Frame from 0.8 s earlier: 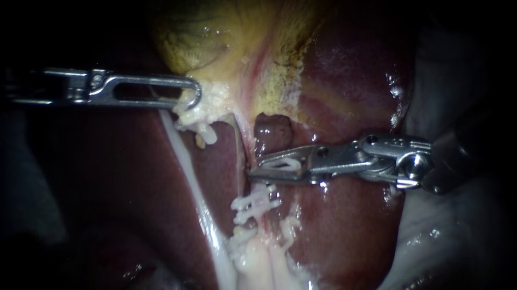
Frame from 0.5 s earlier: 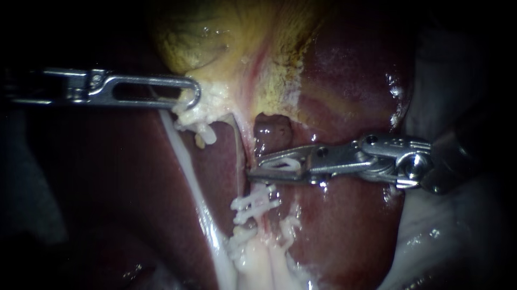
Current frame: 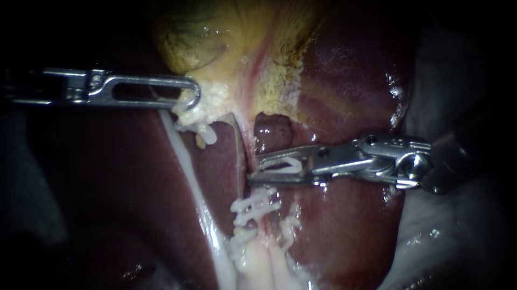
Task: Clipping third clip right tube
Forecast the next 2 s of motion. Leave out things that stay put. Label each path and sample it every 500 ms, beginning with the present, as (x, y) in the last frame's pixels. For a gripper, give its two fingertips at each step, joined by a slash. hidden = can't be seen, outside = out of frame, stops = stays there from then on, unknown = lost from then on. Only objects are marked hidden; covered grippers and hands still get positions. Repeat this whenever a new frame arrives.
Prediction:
white surgical clip: (276, 168) (268, 165) (259, 163) (249, 159) (245, 156)
right gripper: (247, 180)/(254, 160) (239, 180)/(246, 153) (232, 181)/(239, 147) (220, 179)/(227, 143) (216, 168)/(219, 147)

